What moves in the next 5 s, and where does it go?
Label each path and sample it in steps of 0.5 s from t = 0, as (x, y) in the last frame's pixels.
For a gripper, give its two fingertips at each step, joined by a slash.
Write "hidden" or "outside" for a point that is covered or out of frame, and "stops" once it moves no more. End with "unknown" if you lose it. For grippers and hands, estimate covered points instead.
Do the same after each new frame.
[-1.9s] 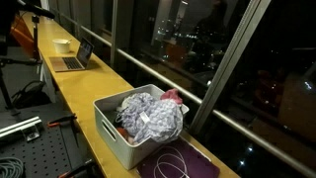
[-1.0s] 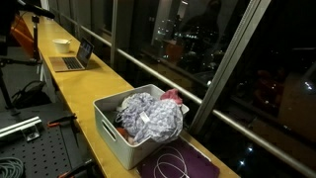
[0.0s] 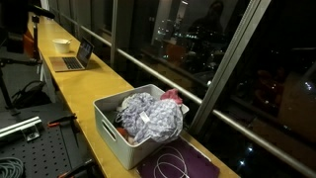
white plastic basket: (138, 126) (138, 126) (138, 126) (138, 126) (138, 126) (136, 126) (134, 126) (132, 125) stops
lavender checked garment: (151, 118) (151, 118) (151, 118) (151, 118) (151, 119) (147, 120) (141, 121) (136, 118) (131, 86) (121, 48) (104, 34)
pink cloth: (160, 106) (160, 106) (160, 106) (160, 106) (160, 107) (159, 108) (156, 110) (152, 113) (149, 114) stops
dark navy garment: (129, 124) (129, 124) (129, 124) (129, 124) (129, 124) (127, 124) (125, 125) stops
peach garment: (137, 137) (137, 137) (137, 137) (137, 137) (137, 137) (135, 137) (132, 137) (130, 136) stops
red plush radish with green leaves: (120, 130) (120, 130) (120, 130) (120, 130) (120, 130) (117, 129) (114, 128) stops
gripper: (15, 52)/(14, 43) (87, 42)/(75, 38) (131, 50)/(118, 47) (150, 78)/(138, 73) (154, 108)/(144, 100) (145, 127)/(137, 118) (138, 120)/(134, 116) (127, 106)/(126, 104) (131, 66)/(130, 66) (123, 14)/(122, 15) outside

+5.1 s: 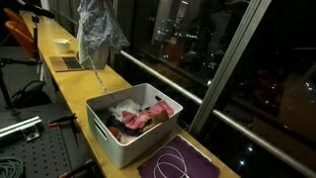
lavender checked garment: (99, 32) (95, 41) (95, 58) (95, 78) (96, 85) stops
pink cloth: (148, 115) (148, 115) (148, 115) (148, 115) (148, 115) (148, 115) (148, 115) (148, 114) (146, 112) (138, 105) (130, 78)
dark navy garment: (123, 126) (123, 126) (123, 126) (123, 126) (123, 126) (123, 126) (123, 126) (123, 125) (122, 124) (120, 117) (121, 101)
white cloth: (124, 109) (124, 109) (124, 109) (124, 109) (124, 109) (124, 109) (124, 110) (124, 109) (123, 108) (120, 103) (114, 81)
brown plush toy: (156, 120) (156, 120) (156, 120) (156, 120) (156, 120) (156, 120) (155, 121) (154, 122) (152, 121) (148, 118) (144, 94)
gripper: outside (97, 13)/(95, 13) (111, 15)/(102, 16) (141, 44)/(128, 44) (157, 85)/(143, 81) (152, 114)/(140, 107) (149, 128)/(138, 121) (147, 129)/(139, 125) (145, 127)/(140, 124) (138, 115)/(134, 112) (134, 85)/(130, 83)

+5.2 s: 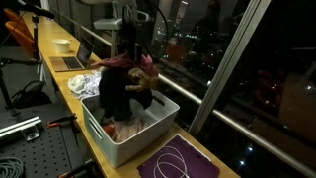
pink cloth: (127, 64) (115, 52) (102, 39) (92, 37) (104, 84) stops
dark navy garment: (121, 92) (111, 80) (100, 67) (90, 60) (89, 85) stops
white cloth: (111, 69) (100, 58) (89, 48) (79, 44) (81, 78) stops
brown plush toy: (143, 81) (131, 67) (119, 54) (109, 42) hidden hidden hidden hidden hidden hidden hidden
gripper: (133, 68)/(128, 67) (119, 24)/(114, 26) (100, 13)/(94, 14) (100, 24)/(93, 26) (113, 20)/(100, 21) (133, 45)/(120, 43) (133, 88)/(121, 83) (132, 120)/(120, 111) (133, 127)/(122, 118) (132, 136)/(122, 126) (127, 132)/(122, 127)

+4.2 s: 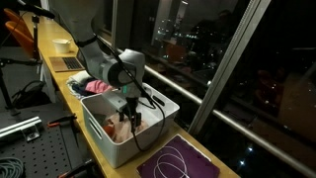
peach garment: (127, 128) (127, 127) (126, 126) (125, 112) (123, 72) (106, 40) (99, 51) (101, 79) stops
gripper: (133, 131)/(122, 122) (130, 135)/(122, 128) (124, 128)/(122, 126) (122, 109)/(120, 107) (123, 64)/(120, 63) (104, 22)/(102, 23) (98, 20)/(95, 20) (109, 22)/(98, 23) (127, 42)/(115, 41) (132, 85)/(121, 79) (121, 114)/(111, 104)

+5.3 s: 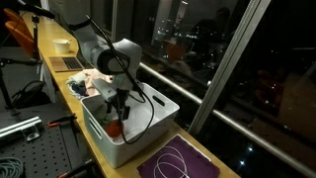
red plush radish with green leaves: (110, 124) (109, 125) (109, 126) (111, 119) (114, 88) (106, 53) (100, 43) (103, 52) (125, 81) hidden hidden
gripper: (119, 124)/(109, 114) (116, 131)/(106, 120) (113, 132)/(108, 126) (116, 124)/(114, 122) (123, 91)/(120, 90) (114, 52)/(111, 52) (107, 43)/(105, 43) (112, 47)/(106, 46) (119, 47)/(108, 46) stops

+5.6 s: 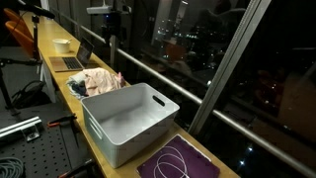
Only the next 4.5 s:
dark navy garment: (89, 86) (89, 86) (89, 86) (89, 86) (89, 86) (89, 87) (89, 87) (92, 86) (98, 83) (108, 76)
white cloth: (81, 78) (81, 78) (81, 78) (81, 78) (81, 78) (81, 78) (81, 78) (82, 79) (83, 81) (77, 92)
peach garment: (102, 81) (102, 81) (102, 81) (102, 81) (102, 84) (103, 86) (103, 86) (106, 82) (113, 73) (123, 57)
gripper: (121, 49)/(109, 47) (119, 49)/(107, 48) (106, 53)/(95, 51) (104, 64)/(94, 61) (103, 80)/(93, 76) (102, 85)/(96, 83) (100, 84)/(99, 84) (104, 81)/(104, 81) (113, 68)/(113, 68) (124, 48)/(124, 48)

